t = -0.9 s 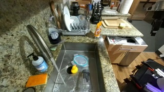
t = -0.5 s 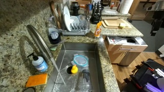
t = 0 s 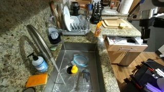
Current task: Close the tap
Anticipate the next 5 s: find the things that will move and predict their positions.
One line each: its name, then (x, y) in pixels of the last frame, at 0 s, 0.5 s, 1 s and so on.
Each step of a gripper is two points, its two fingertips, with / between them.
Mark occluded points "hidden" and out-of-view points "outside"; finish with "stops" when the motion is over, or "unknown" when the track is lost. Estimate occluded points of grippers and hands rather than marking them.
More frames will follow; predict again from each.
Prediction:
gripper: (142, 39)/(145, 43) (119, 45)/(121, 52) (111, 42)/(113, 49) (108, 42)/(110, 49) (87, 45)/(90, 52) (84, 44)/(87, 52) (70, 43)/(71, 51) (65, 41)/(65, 48) (65, 43)/(65, 50) (59, 43)/(58, 50) (58, 43)/(57, 50)

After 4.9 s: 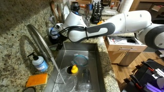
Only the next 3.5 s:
gripper: (58, 43)/(57, 50) (57, 43)/(56, 50) (56, 46)/(55, 50) (56, 47)/(55, 48) stops

